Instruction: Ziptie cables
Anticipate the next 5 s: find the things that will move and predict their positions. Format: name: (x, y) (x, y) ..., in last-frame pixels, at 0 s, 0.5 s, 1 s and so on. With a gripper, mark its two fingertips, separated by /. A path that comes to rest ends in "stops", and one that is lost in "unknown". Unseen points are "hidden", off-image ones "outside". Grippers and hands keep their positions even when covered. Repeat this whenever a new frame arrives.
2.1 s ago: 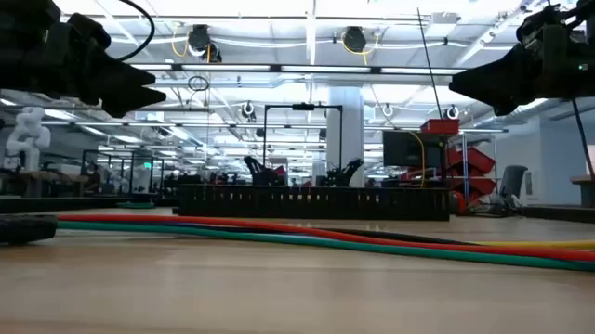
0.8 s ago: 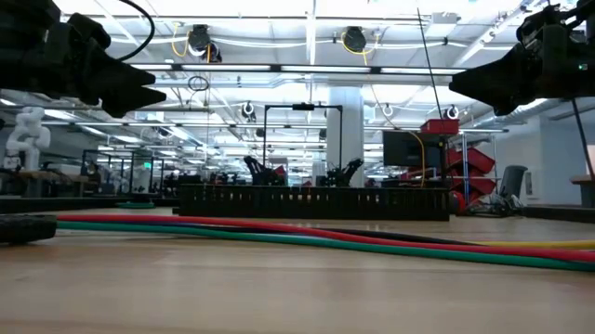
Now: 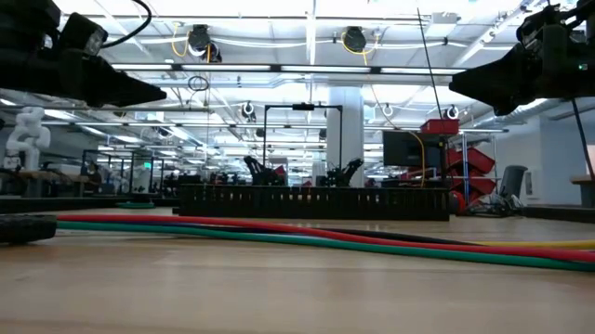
robot's left gripper: (167, 94)/(161, 92) (167, 69)/(164, 49) (168, 81)/(165, 59) (168, 83)/(165, 61) (168, 80)/(165, 59) (183, 116)/(187, 93) (154, 140)/(141, 130) (64, 197)/(33, 198) (52, 237)/(24, 245) (56, 204)/(56, 204) (119, 154)/(119, 154)
robot's right gripper: (453, 78)/(450, 85) (453, 69)/(450, 82) (454, 48)/(453, 63) (449, 87)/(450, 98) (456, 77)/(451, 88) (463, 115)/(455, 128) (392, 111)/(389, 124) (350, 123)/(350, 138) (341, 124)/(342, 139) (340, 133)/(340, 133) (249, 102)/(249, 103)

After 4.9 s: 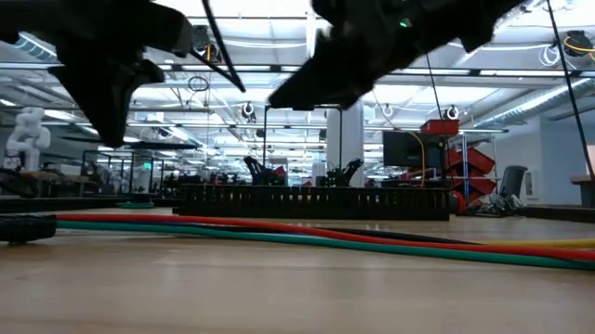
black zip tie: (138, 145) (151, 155) (165, 150) (164, 145) (169, 147) (184, 141) (199, 113) (218, 71) (221, 55) (212, 61) (182, 91)
robot's left gripper: (120, 147)/(120, 147) (134, 156)/(134, 156) (142, 151)/(142, 151) (141, 149)/(141, 149) (141, 149)/(141, 149) (149, 146)/(149, 146) (163, 36)/(160, 33) (154, 20)/(153, 17) (186, 34)/(186, 28) (198, 16)/(198, 12) (172, 56)/(172, 56)
robot's right gripper: (269, 100)/(269, 101) (192, 133)/(197, 134) (199, 147)/(204, 146) (194, 139)/(199, 138) (196, 144)/(201, 142) (204, 151)/(204, 151) (195, 127)/(195, 127) (240, 85)/(240, 85) (225, 77)/(225, 77) (225, 77)/(225, 77) (232, 124)/(235, 126)

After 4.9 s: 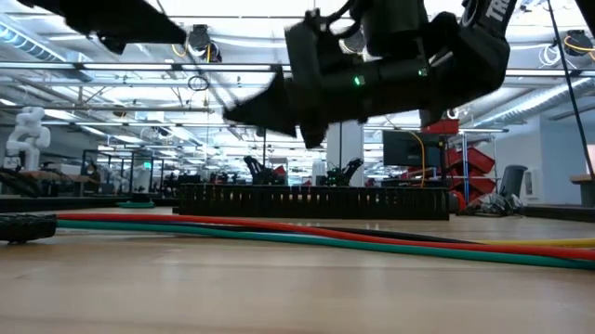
multicolored cable bundle: (307, 235) (307, 235) (303, 235) (334, 224) (354, 214) (335, 207) (330, 215) (333, 230) (333, 230) (324, 229) (333, 228)
black zip tie: (202, 74) (105, 158) (84, 135) (96, 129) (115, 126) (161, 132) (181, 148) (182, 167) (184, 164) (251, 176) (277, 169)
robot's left gripper: (186, 36)/(186, 36) (123, 96)/(123, 96) (96, 77)/(96, 77) (97, 79)/(97, 79) (120, 84)/(120, 84) (163, 91)/(163, 91) (191, 117)/(191, 117) (203, 108)/(203, 108) (202, 99)/(202, 99) (191, 81)/(189, 77) (157, 127)/(150, 121)
robot's right gripper: (225, 114)/(227, 115) (203, 154)/(205, 154) (180, 232)/(183, 226) (219, 224)/(219, 224) (225, 172)/(225, 172) (202, 152)/(202, 152) (241, 161)/(242, 158) (184, 126)/(191, 125) (188, 129)/(188, 129) (254, 198)/(254, 198) (272, 173)/(272, 173)

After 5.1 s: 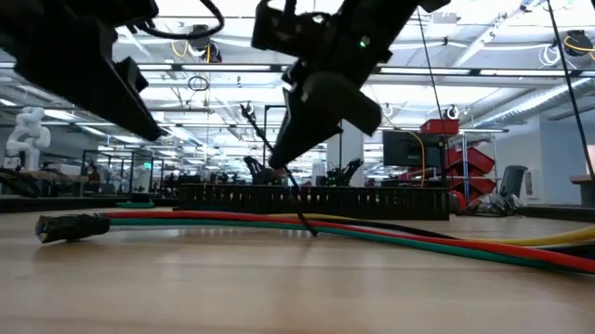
multicolored cable bundle: (335, 228) (335, 228) (339, 228) (349, 227) (349, 227) (349, 227) (349, 227) (349, 227) (349, 227) (349, 221) (353, 190)
black zip tie: (283, 168) (310, 167) (354, 158) (364, 156) (369, 156) (370, 156) (366, 157) (367, 163) (368, 165) (369, 161) (367, 131)
robot's left gripper: (161, 139)/(153, 134) (155, 178)/(147, 177) (268, 114)/(264, 112) (301, 125)/(294, 125) (351, 149)/(344, 151) (358, 134)/(346, 133) (377, 161)/(364, 159) (376, 150)/(362, 146) (371, 148)/(369, 148) (364, 150)/(364, 150) (362, 151)/(362, 151)
robot's right gripper: (273, 165)/(273, 165) (310, 151)/(310, 151) (351, 130)/(351, 130) (354, 124)/(354, 124) (363, 129)/(363, 129) (365, 126)/(365, 126) (358, 127)/(358, 127) (363, 136)/(363, 136) (363, 136)/(363, 136) (346, 122)/(346, 122) (350, 71)/(350, 71)

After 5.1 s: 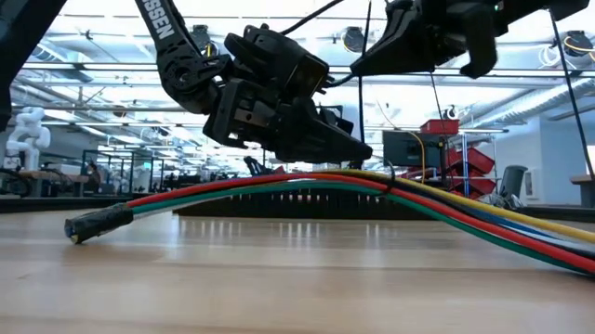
multicolored cable bundle: (353, 184) (342, 181) (354, 205) (355, 227) (355, 227) (355, 227) (357, 227) (370, 212) (386, 206) (403, 209) (419, 211)
black zip tie: (366, 125) (362, 118) (363, 123) (390, 125) (456, 145) (456, 171) (459, 184) (466, 203) (466, 213) (459, 214) (453, 216)
robot's left gripper: (360, 156)/(360, 156) (360, 164)/(360, 164) (360, 198)/(360, 198) (362, 183)/(352, 177) (311, 138)/(300, 126) (241, 102)/(238, 84) (231, 124)/(237, 118) (234, 131)/(234, 122) (256, 120)/(249, 107) (274, 118)/(264, 104) (299, 84)/(285, 62)
robot's right gripper: (350, 67)/(350, 67) (347, 50)/(347, 50) (354, 59)/(354, 59) (395, 101)/(388, 96) (432, 153)/(411, 148) (399, 231)/(381, 224) (395, 236)/(391, 235) (374, 224)/(373, 224) (374, 181)/(374, 181) (393, 189)/(393, 188) (412, 209)/(411, 208)

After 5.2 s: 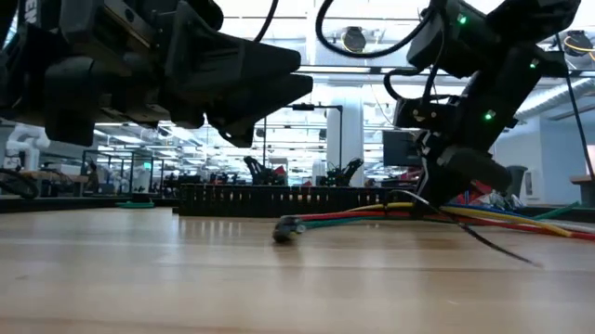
multicolored cable bundle: (426, 212) (418, 214) (428, 174) (436, 138) (443, 127) (448, 153) (456, 166) (463, 180) (470, 191) stops
black zip tie: (450, 217) (474, 216) (464, 149) (457, 91) (467, 82) (477, 94) (485, 102) (492, 110) (497, 116) (497, 116) (497, 110)
robot's left gripper: (304, 75)/(291, 53) (298, 51)/(283, 24) (237, 54)/(223, 33) (231, 70)/(218, 53) (234, 50)/(222, 32) (242, 61)/(232, 45) (254, 88)/(246, 74) (266, 88)/(260, 73) (261, 115)/(255, 105) (268, 106)/(262, 94) (242, 90)/(233, 77)
robot's right gripper: (411, 214)/(411, 213) (415, 217)/(414, 216) (411, 173)/(410, 173) (434, 132)/(433, 132) (427, 86)/(425, 88) (441, 145)/(439, 147) (476, 193)/(472, 195) (475, 191)/(471, 193) (477, 178)/(472, 180) (477, 178)/(473, 181) (462, 186)/(456, 188)

